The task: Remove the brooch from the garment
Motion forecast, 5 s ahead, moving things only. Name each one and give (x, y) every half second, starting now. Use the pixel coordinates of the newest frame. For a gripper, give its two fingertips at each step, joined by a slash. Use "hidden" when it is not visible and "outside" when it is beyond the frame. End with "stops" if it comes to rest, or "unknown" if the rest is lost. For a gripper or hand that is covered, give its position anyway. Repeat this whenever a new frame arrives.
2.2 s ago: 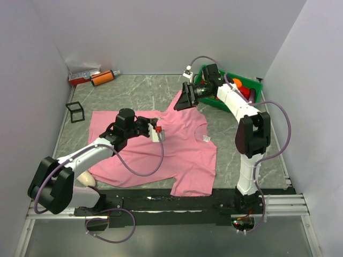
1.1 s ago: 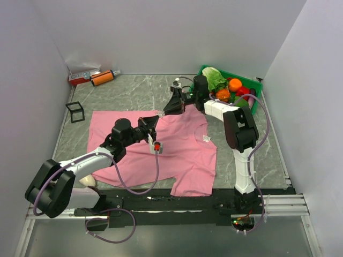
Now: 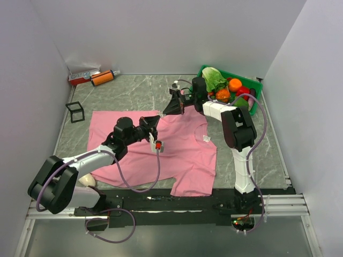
small silver brooch: (161, 115) (172, 100) (177, 86) (170, 87) (164, 93) stops
robot's left gripper: (160, 117)/(160, 117) (158, 108)/(158, 118) (137, 86)/(147, 93) (148, 85)/(152, 85) (156, 91)/(159, 91) (161, 92)/(163, 92) (157, 89)/(161, 89) (156, 88)/(161, 89) (161, 91)/(165, 92) (162, 90)/(168, 92) (157, 82)/(165, 85)
robot's right gripper: (163, 114)/(163, 114) (169, 109)/(169, 109) (180, 84)/(180, 84) (173, 86)/(173, 86) (167, 91)/(167, 91) (166, 92)/(166, 92) stops

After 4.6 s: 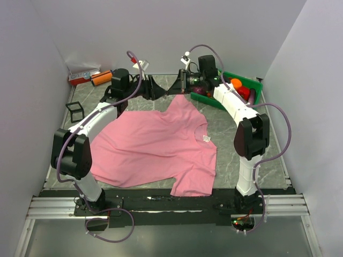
small silver brooch: (165, 96) (164, 95) (162, 98) (162, 104) (163, 109) (163, 111) stops
robot's left gripper: (162, 90)/(168, 92) (154, 79)/(161, 81) (150, 94)/(155, 98) (154, 100)/(154, 105) (159, 104)/(159, 107) (162, 105)/(161, 108) (158, 100)/(157, 105) (161, 108)/(161, 111) stops
robot's right gripper: (167, 93)/(167, 93) (167, 93)/(167, 93) (164, 95)/(164, 95) (165, 102)/(165, 102) (165, 107)/(165, 107) (165, 108)/(165, 108) stops

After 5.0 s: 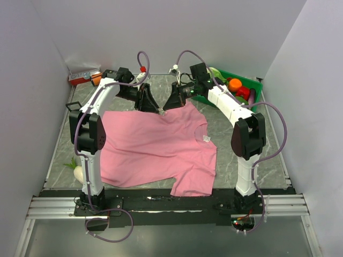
robot's left gripper: (160, 110)/(159, 112) (161, 110)/(160, 111) (162, 110)/(162, 111) (155, 97)/(155, 104) (153, 100)/(153, 106) (152, 105)/(153, 111) (153, 108)/(153, 117) (154, 110)/(154, 118) (156, 110)/(156, 117) (156, 111)/(156, 116) (158, 113)/(157, 118)

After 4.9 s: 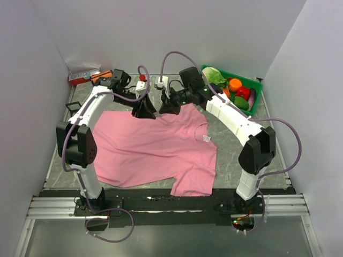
small silver brooch: (158, 115) (158, 115) (158, 115) (159, 115) (160, 115) (160, 114) (159, 112) (159, 111) (162, 106) (165, 130) (164, 146)
robot's left gripper: (157, 113)/(156, 118) (158, 113)/(157, 117) (158, 113)/(157, 117) (158, 113)/(158, 116) (159, 114)/(159, 115) (160, 113)/(160, 114) (159, 106)/(160, 107) (155, 99)/(156, 103) (152, 105)/(153, 113) (151, 122)/(156, 131) (150, 139)/(158, 142)
robot's right gripper: (160, 112)/(160, 112) (159, 112)/(159, 112) (160, 111)/(160, 111) (160, 111)/(160, 111) (160, 112)/(160, 112) (161, 111)/(161, 111) (161, 106)/(161, 106) (160, 108)/(160, 108) (159, 103)/(159, 103) (171, 131)/(171, 131) (165, 146)/(165, 146)

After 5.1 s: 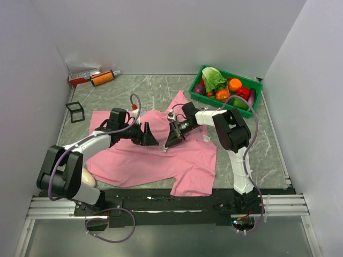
robot's left gripper: (151, 141)/(158, 143) (155, 146)/(161, 150) (155, 144)/(160, 146) (158, 142)/(164, 146) (155, 133)/(161, 136) (157, 142)/(161, 143) (159, 146)/(162, 145) (164, 145)/(165, 144) (166, 147)/(166, 147) stops

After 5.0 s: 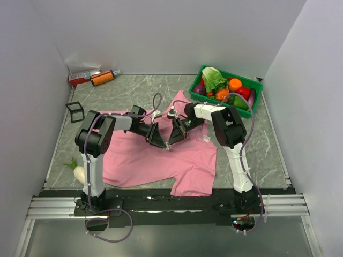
small silver brooch: (167, 146) (167, 146) (167, 145) (165, 142) stops
robot's left gripper: (166, 148)/(166, 147) (164, 149)/(163, 149) (165, 147)/(165, 147) (162, 132)/(165, 133) (163, 134)/(164, 134) (165, 136)/(165, 137) (161, 134)/(161, 134) (165, 138)/(166, 138) stops
robot's right gripper: (168, 144)/(168, 144) (167, 144)/(167, 144) (167, 144)/(167, 144) (166, 140)/(166, 140) stops

